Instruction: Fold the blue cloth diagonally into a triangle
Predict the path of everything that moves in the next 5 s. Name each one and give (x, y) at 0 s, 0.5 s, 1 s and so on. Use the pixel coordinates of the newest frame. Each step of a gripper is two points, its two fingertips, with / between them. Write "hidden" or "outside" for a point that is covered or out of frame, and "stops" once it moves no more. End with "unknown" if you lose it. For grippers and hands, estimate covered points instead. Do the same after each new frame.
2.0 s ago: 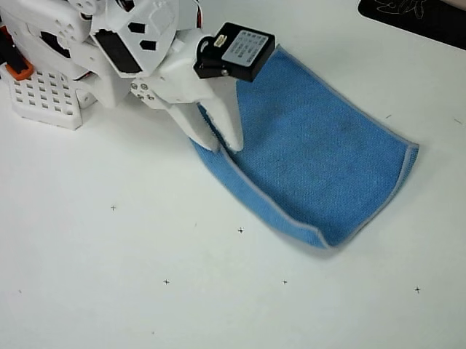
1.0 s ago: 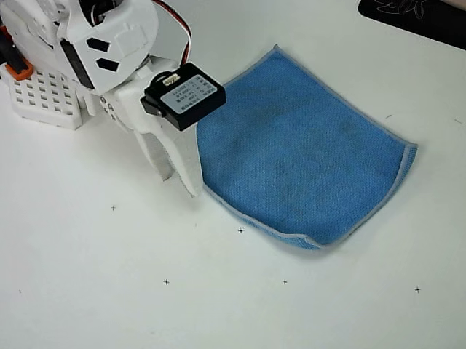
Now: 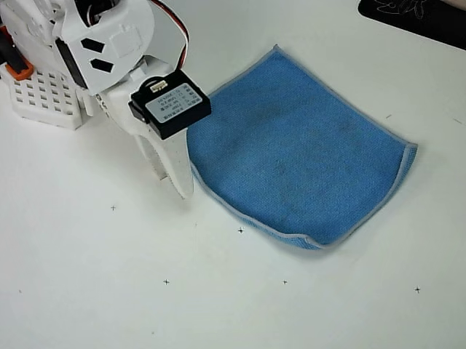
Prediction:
gripper: (189, 200)/(170, 178) (195, 197)/(160, 185) (198, 185)/(154, 177) (243, 190)/(199, 171) (223, 241)/(191, 198) (193, 226)/(177, 173) (221, 244)/(200, 189) (250, 234)/(228, 181) (251, 241)/(229, 190) (234, 238)/(214, 186) (290, 267)/(262, 218)

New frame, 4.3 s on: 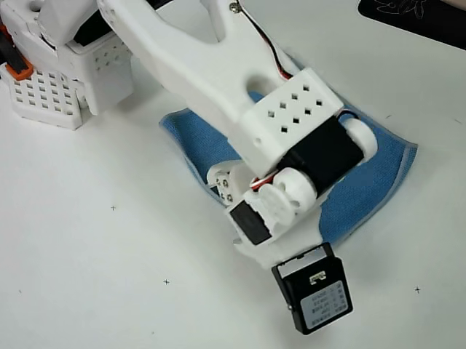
blue cloth: (290, 147) (290, 147) (290, 147) (290, 147) (291, 148) (291, 149) (290, 150) (289, 151) (288, 151) (287, 153) (289, 159)
gripper: (242, 242)/(221, 190) (262, 248)/(238, 199) (309, 267)/(277, 220) (332, 261)/(298, 215) (325, 259)/(309, 236) (321, 256)/(321, 256) (316, 238)/(316, 238) (307, 237)/(307, 237) (302, 223)/(302, 223) (291, 235)/(291, 235) (322, 256)/(322, 256)

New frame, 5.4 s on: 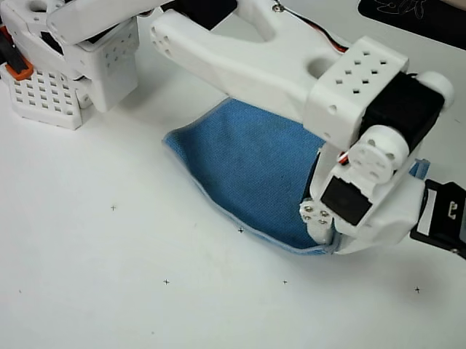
blue cloth: (295, 160) (294, 160) (292, 159) (289, 155) (284, 149) (282, 143) (282, 135) (273, 132) (270, 131) stops
gripper: (335, 246)/(335, 246) (336, 212)/(336, 212) (315, 212)/(315, 212) (300, 188)/(300, 188) (320, 146)/(320, 146) (282, 125)/(282, 125) (301, 95)/(301, 95) (272, 85)/(272, 85) (266, 95)/(230, 98) (331, 96)/(264, 113) (253, 103)/(193, 108)

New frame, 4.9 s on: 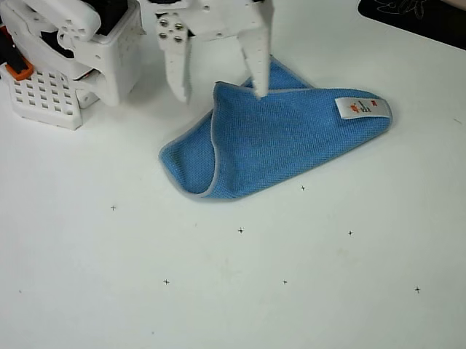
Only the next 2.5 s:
gripper: (268, 98)/(204, 105) (217, 136)/(172, 130) (193, 160)/(156, 147) (183, 174)/(149, 157) (179, 178)/(146, 160) (179, 178)/(146, 160)

